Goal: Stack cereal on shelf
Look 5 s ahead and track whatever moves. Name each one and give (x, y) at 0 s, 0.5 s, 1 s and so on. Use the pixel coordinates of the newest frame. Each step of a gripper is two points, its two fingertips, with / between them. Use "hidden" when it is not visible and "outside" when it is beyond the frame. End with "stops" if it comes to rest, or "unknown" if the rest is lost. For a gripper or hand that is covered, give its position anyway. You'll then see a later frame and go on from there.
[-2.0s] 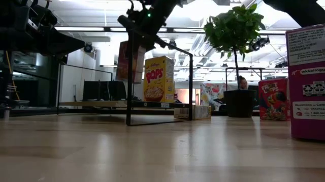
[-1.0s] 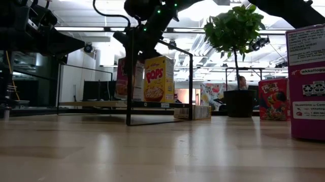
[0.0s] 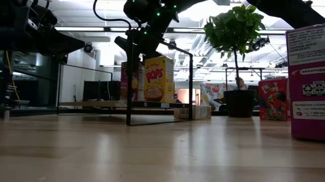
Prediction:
yellow Pops cereal box: (192, 112) (192, 112) (192, 112) (192, 112) (192, 112) (192, 112) (192, 112) (194, 112) (223, 113) (237, 113) (237, 113)
robot's right gripper: (127, 75)/(136, 77) (123, 68)/(135, 71) (149, 57)/(156, 58) (186, 50)/(190, 48) (206, 68)/(212, 70) (207, 81)/(214, 85) (199, 101)/(200, 101) (195, 108)/(195, 108) (229, 110)/(229, 110) (222, 80)/(222, 80) (232, 97)/(232, 97)

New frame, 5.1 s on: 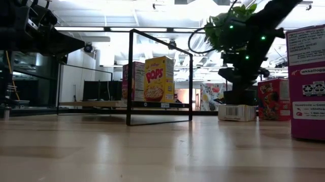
yellow Pops cereal box: (237, 113) (236, 113) (230, 113) (234, 113) (234, 113) (233, 113) (233, 113) (233, 113) (235, 110) (238, 102) (227, 113)
robot's right gripper: (234, 97)/(234, 97) (230, 108)/(230, 108) (215, 109)/(215, 109) (221, 86)/(221, 86) (235, 107)/(235, 107) (240, 101)/(240, 101) (243, 95)/(243, 95) (248, 102)/(248, 102) (250, 105)/(250, 105) (260, 114)/(260, 114) (253, 109)/(253, 109)

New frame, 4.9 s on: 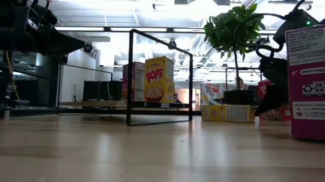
yellow Pops cereal box: (228, 113) (225, 113) (225, 113) (225, 113) (227, 113) (227, 113) (227, 113) (255, 96) (253, 96) (250, 96) (248, 96)
robot's right gripper: (257, 112)/(257, 112) (238, 91)/(238, 91) (247, 101)/(247, 101) (243, 107)/(243, 107) (245, 103)/(245, 103) (244, 99)/(244, 99) (246, 107)/(246, 107) (261, 114)/(261, 114) (256, 108)/(256, 108) (253, 105)/(253, 105) (251, 94)/(251, 94)

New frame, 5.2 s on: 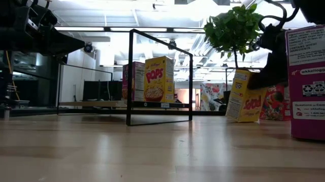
yellow Pops cereal box: (247, 96) (247, 96) (244, 96) (241, 97) (241, 97) (241, 97) (241, 97) (244, 91) (245, 68) hidden hidden
robot's left gripper: (85, 45)/(85, 45) (85, 45)/(85, 45) (85, 45)/(85, 45) (85, 45)/(85, 45) (85, 45)/(85, 45) (85, 45)/(85, 45) (85, 45)/(85, 45) (85, 45)/(85, 45) (86, 41)/(86, 41) (83, 11)/(83, 10) (99, 8)/outside
robot's right gripper: (249, 87)/(249, 87) (248, 77)/(248, 77) (241, 70)/(240, 73) (238, 54)/(236, 58) (239, 50)/(236, 58) (242, 68)/(231, 72) (248, 90)/(234, 90) (249, 91)/(244, 91) (241, 49)/(238, 52) outside outside

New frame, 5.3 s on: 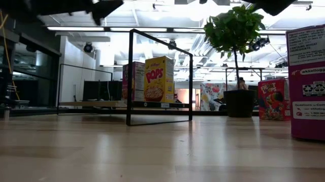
yellow Pops cereal box: hidden hidden hidden hidden hidden hidden (123, 42) (133, 59) (141, 67) (142, 73) (142, 75)
robot's left gripper: (124, 0)/outside outside outside outside outside (126, 9)/(124, 5) (130, 44)/(125, 41) (139, 59)/(135, 58) (146, 64)/(143, 63) (149, 63)/(144, 62) (151, 54)/(146, 53)
robot's right gripper: outside outside outside outside outside outside outside outside outside outside/(189, 1) outside/(188, 1)

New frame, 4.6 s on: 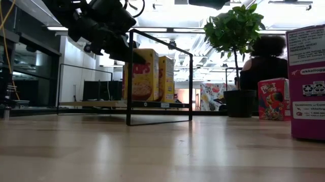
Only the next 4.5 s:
robot's left gripper: (149, 63)/(144, 62) (152, 52)/(147, 50) (138, 45)/(135, 43) (120, 58)/(120, 58) (133, 76)/(133, 76) (132, 82)/(132, 82) (128, 56)/(128, 56) (121, 26)/(121, 26) stops
robot's right gripper: outside/(188, 2) outside/(188, 1) outside/(188, 1) outside/(188, 2) outside/(188, 2) outside/(188, 2) (191, 1)/(193, 9) (240, 66)/(249, 63) (261, 76)/(269, 72) (264, 78)/(272, 75)

